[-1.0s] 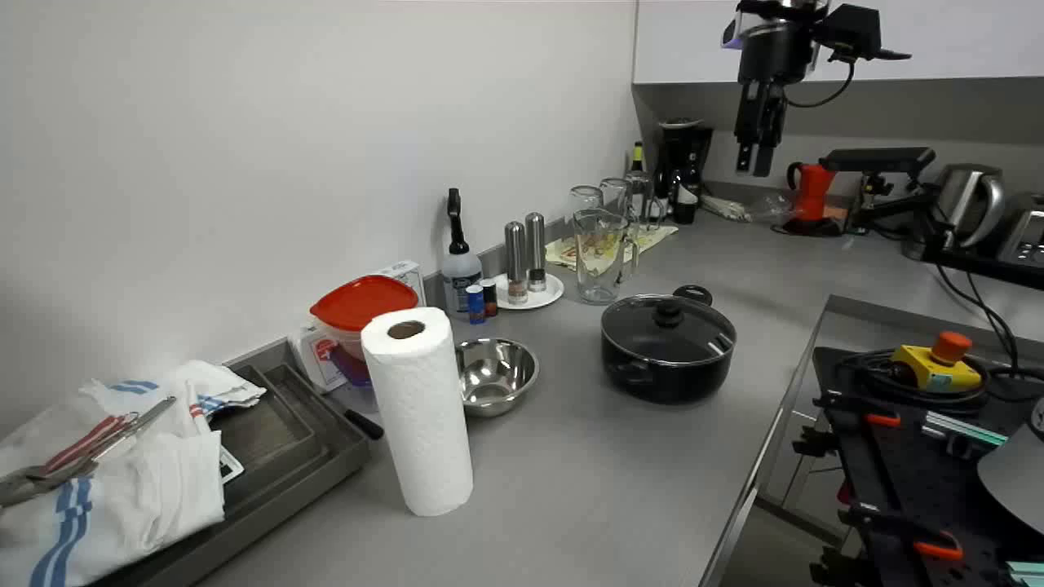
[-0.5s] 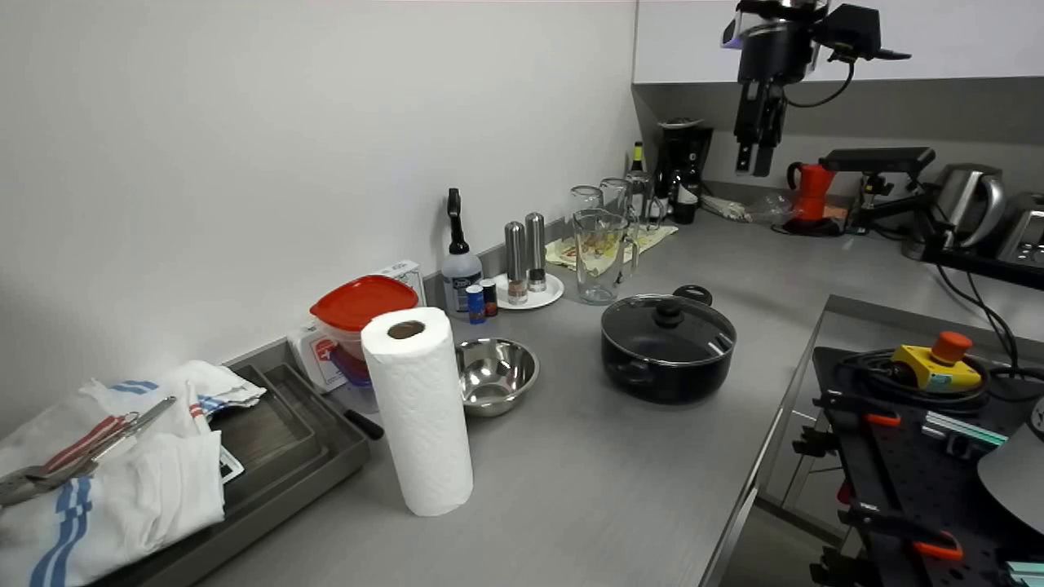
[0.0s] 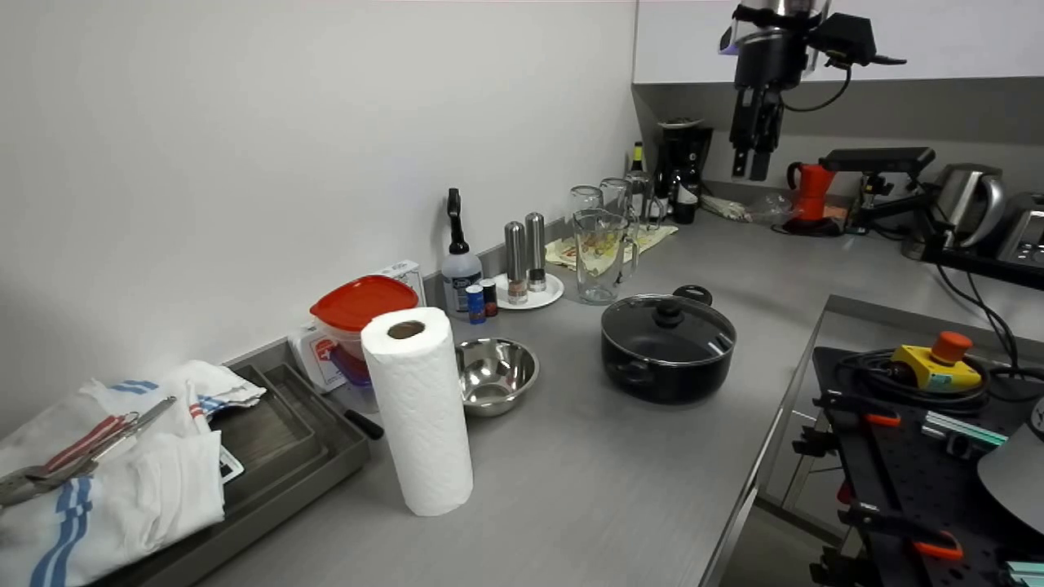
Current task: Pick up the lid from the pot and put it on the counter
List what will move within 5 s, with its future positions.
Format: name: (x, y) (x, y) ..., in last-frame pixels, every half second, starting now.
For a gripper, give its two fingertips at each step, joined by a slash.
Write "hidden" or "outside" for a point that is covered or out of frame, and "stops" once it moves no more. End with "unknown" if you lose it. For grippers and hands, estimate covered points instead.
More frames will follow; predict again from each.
gripper: (756, 180)/(739, 182) (726, 205)/(702, 211) (692, 246)/(663, 254) (686, 272)/(654, 281) (683, 286)/(651, 297) (680, 296)/(648, 308) (681, 300)/(649, 311) (674, 307)/(655, 314) (672, 307)/(655, 312) (673, 295)/(655, 300) (678, 278)/(660, 284)

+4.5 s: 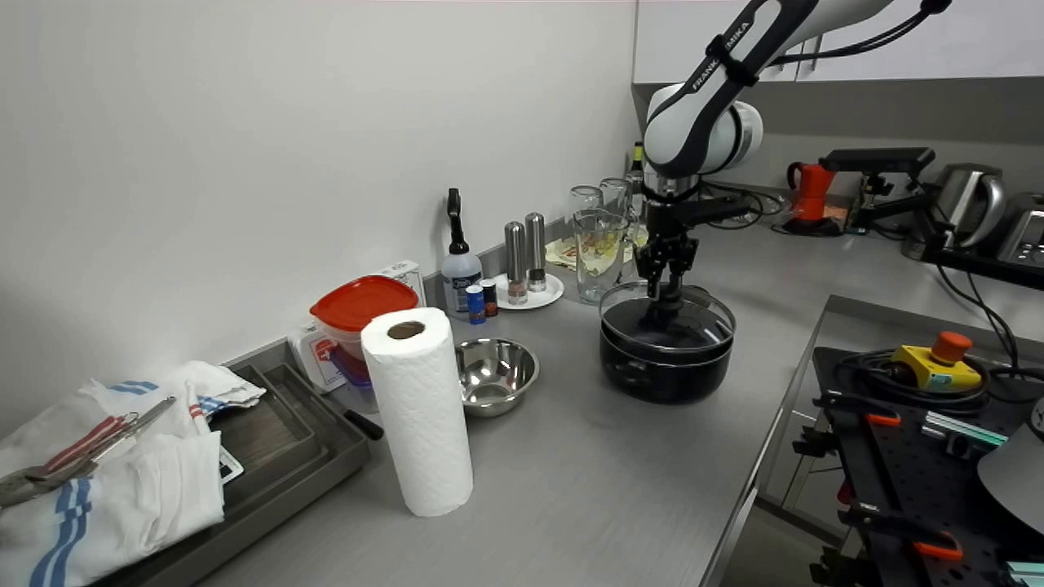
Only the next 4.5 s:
glass pot lid: (667, 313) (665, 315) (662, 320) (647, 354) (626, 392) (590, 422) (582, 440) (574, 454) (566, 464) (563, 467)
gripper: (673, 293)/(655, 299) (678, 278)/(660, 284) (664, 293)/(647, 303) (646, 321)/(631, 337) (621, 357)/(610, 379) (584, 383)/(574, 406) (569, 404)/(560, 428) (573, 420)/(566, 444) (565, 430)/(558, 451) (559, 432)/(552, 452)

